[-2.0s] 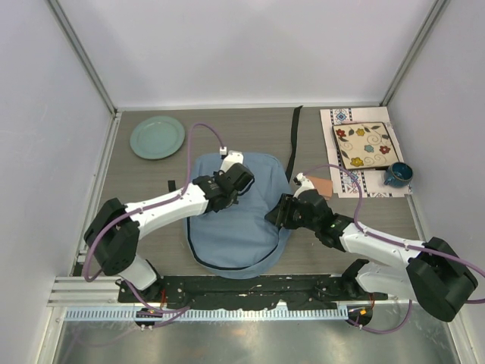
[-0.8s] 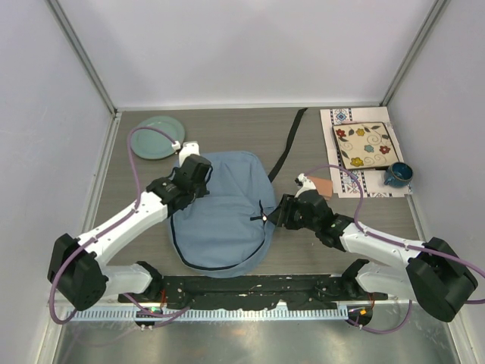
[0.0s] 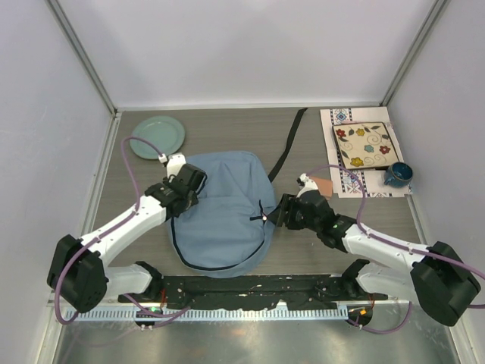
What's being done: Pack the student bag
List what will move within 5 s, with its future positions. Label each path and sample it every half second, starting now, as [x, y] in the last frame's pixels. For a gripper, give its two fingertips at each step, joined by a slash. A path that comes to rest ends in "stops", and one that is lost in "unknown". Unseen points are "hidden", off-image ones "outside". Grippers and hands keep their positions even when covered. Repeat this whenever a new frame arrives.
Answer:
tan leather wallet: [318, 187] [318, 187] [316, 187] [315, 188] [312, 196] [310, 209] [310, 209] [310, 210] [311, 208] [310, 206] [312, 201]
robot's left gripper: [179, 199]/[189, 197] [166, 199]/[192, 191] [177, 197]/[203, 188] [199, 191]/[224, 183] [226, 181]/[252, 177] [254, 176]/[281, 175] [277, 198]/[302, 199] [291, 207]/[313, 208] [296, 209]/[307, 208] stops
robot's right gripper: [269, 217]/[282, 218] [289, 194]/[308, 200] [311, 171]/[332, 181] [306, 179]/[327, 186] [301, 190]/[322, 195] [313, 190]/[334, 201] [324, 204]/[340, 222] [319, 206]/[331, 222] [320, 209]/[326, 216] [322, 207]/[324, 210] [324, 207]/[325, 208]

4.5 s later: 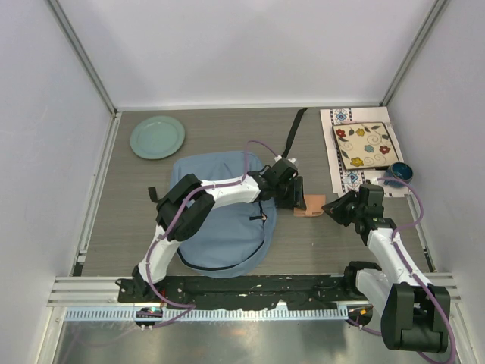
tan leather wallet: [310, 206] [312, 200] [314, 195] [296, 175] [290, 169] [261, 197] [265, 220] [266, 220] [265, 219] [263, 215] [260, 214]
robot's left gripper: [296, 209]/[307, 209] [294, 208]/[310, 207] [276, 181]/[301, 180] [260, 177]/[280, 176] [269, 177]/[280, 173] [224, 180]/[240, 175] [232, 217]/[253, 212] [249, 221]/[272, 217] [254, 222]/[275, 219] [257, 218]/[272, 215] [260, 214]/[261, 214]
robot's right gripper: [323, 208]/[324, 209] [325, 206]/[325, 207] [323, 190]/[323, 190] [309, 171]/[309, 171] [304, 166]/[304, 166] [274, 190]/[274, 190] [282, 224]/[283, 225] [279, 222]/[285, 227] [274, 219]/[279, 224] stops

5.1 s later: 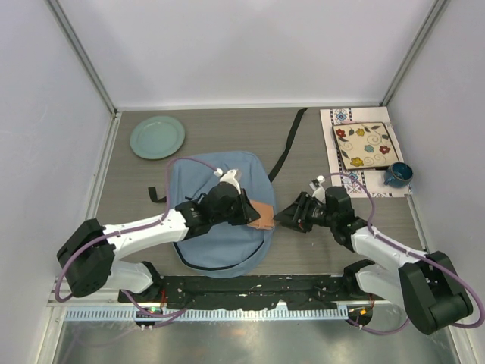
blue backpack: [223, 213] [223, 213] [223, 213] [223, 213] [223, 213] [223, 213] [223, 213] [226, 211] [233, 205] [239, 200] [239, 200]
tan leather wallet: [258, 215] [258, 222] [259, 228] [260, 230] [262, 227] [266, 219] [270, 209] [273, 204] [279, 199] [287, 192] [290, 191]
robot's left gripper: [257, 215]/[258, 215] [253, 205]/[254, 206] [254, 226]/[254, 228] [254, 228]/[255, 230] [253, 221]/[256, 229] [188, 199]/[213, 195] [158, 224]/[183, 212] [177, 233]/[198, 220] [197, 225]/[217, 213] [188, 217]/[209, 206] [179, 201]/[202, 188]
robot's right gripper: [275, 217]/[280, 222] [275, 199]/[284, 197] [271, 212]/[276, 205] [262, 232]/[264, 225] [259, 231]/[260, 230] [265, 222]/[267, 221] [269, 209]/[271, 209] [272, 206]/[274, 206] [277, 201]/[279, 202] [286, 193]/[288, 194] [291, 193]/[293, 194]

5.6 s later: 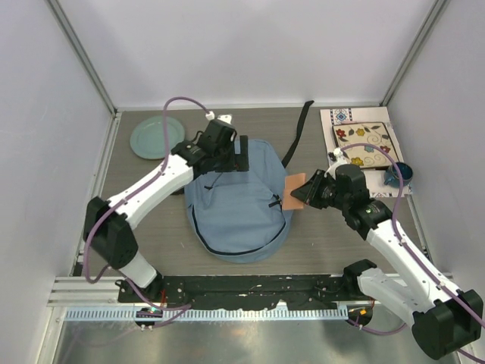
tan leather wallet: [293, 192] [294, 193] [294, 195] [291, 195] [278, 192] [261, 192] [248, 206] [246, 204] [244, 198] [245, 203] [246, 204]
robot's left gripper: [221, 166]/[247, 165] [223, 171]/[247, 174] [228, 174]/[239, 176] [232, 175]/[233, 175] [234, 169]/[234, 169] stops
robot's right gripper: [293, 193]/[295, 194] [294, 196]/[296, 196] [293, 197]/[295, 198] [293, 199]/[295, 200] [278, 192]/[279, 192] [257, 189]/[258, 190] [246, 208]/[247, 209] [246, 212]/[247, 214] [244, 200]/[245, 201] [245, 205]/[246, 206] [244, 205]/[245, 206]

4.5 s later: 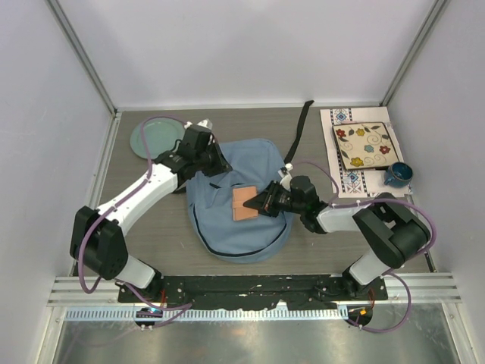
robot's left gripper: [231, 168]/[231, 168] [232, 167]/[232, 167] [224, 170]/[237, 164] [229, 180]/[247, 180] [225, 184]/[245, 186] [226, 183]/[245, 182] [237, 177]/[237, 177] [236, 173]/[237, 173] [226, 171]/[248, 168] [234, 177]/[242, 176] [240, 172]/[240, 172]

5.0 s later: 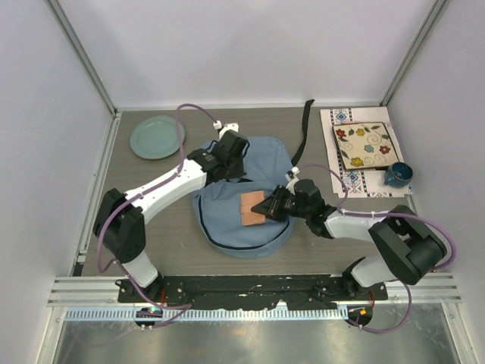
blue backpack: [245, 197] [246, 197] [246, 197] [246, 197] [246, 197] [246, 196] [252, 196] [257, 196] [257, 196] [256, 196] [248, 196]
tan leather wallet: [253, 208] [252, 199] [249, 200] [247, 200] [245, 198] [245, 195] [253, 193] [260, 191] [262, 188] [257, 184] [248, 182]
robot's left gripper: [240, 171]/[240, 171] [241, 171]/[242, 171] [238, 175]/[238, 174] [239, 174]/[240, 174] [241, 174]/[241, 174] [241, 174]/[241, 174] [249, 178]/[249, 177] [254, 178]/[254, 177] [244, 186]/[245, 185] [233, 194]/[247, 189] [207, 203]/[224, 196]
robot's right gripper: [253, 209]/[255, 210] [252, 199]/[254, 200] [249, 203]/[250, 205] [247, 197]/[247, 199] [244, 197]/[245, 199] [246, 197]/[247, 199] [258, 195]/[259, 196] [259, 192]/[259, 194] [263, 187]/[263, 188] [257, 187]/[258, 188] [246, 182]/[247, 183]

